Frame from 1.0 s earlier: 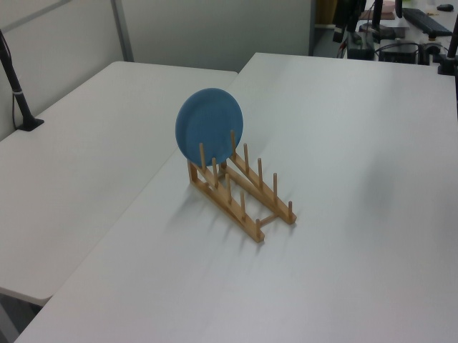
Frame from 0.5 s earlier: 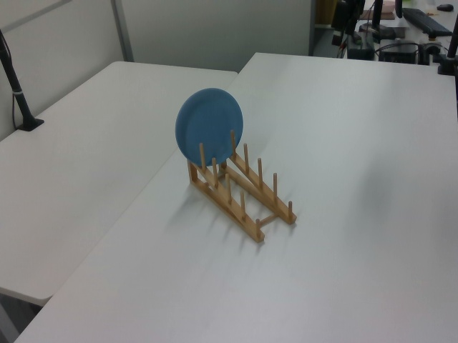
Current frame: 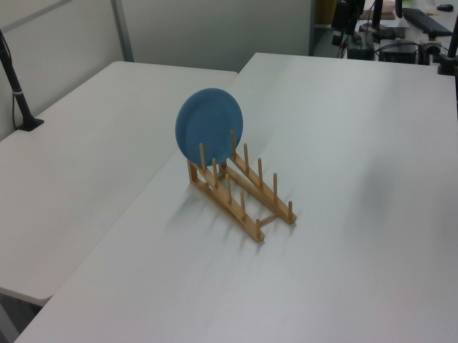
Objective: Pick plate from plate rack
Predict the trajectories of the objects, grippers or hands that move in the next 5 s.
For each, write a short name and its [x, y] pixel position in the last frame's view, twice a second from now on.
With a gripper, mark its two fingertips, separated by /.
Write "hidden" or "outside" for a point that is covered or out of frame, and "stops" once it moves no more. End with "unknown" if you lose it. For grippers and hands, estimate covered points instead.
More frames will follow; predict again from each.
blue plate: [210, 127] [210, 127] [210, 127] [210, 127] [210, 127] [210, 127] [210, 127] [210, 127] [210, 127] [200, 118] [194, 101]
gripper: [348, 34]/[336, 45] [347, 36]/[335, 46] [345, 41]/[334, 52] [341, 44]/[336, 56] [342, 44]/[343, 56] [303, 31]/[301, 46] [253, 67]/[245, 84] [236, 81]/[224, 99] [228, 87]/[218, 101] [223, 93]/[221, 96] [220, 83]/[219, 85]

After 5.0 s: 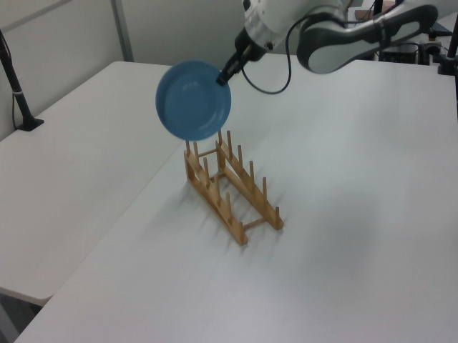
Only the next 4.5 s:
blue plate: [193, 100] [222, 77] [291, 83] [344, 86] [344, 118] [341, 127] stops
gripper: [220, 81]/[219, 83] [244, 58]/[243, 60] [307, 58]/[307, 59] [354, 65]/[354, 65] [352, 99]/[352, 100] [347, 113]/[347, 113] [344, 101]/[340, 108] [341, 49]/[328, 57] [356, 30]/[337, 37] [339, 33]/[322, 44]

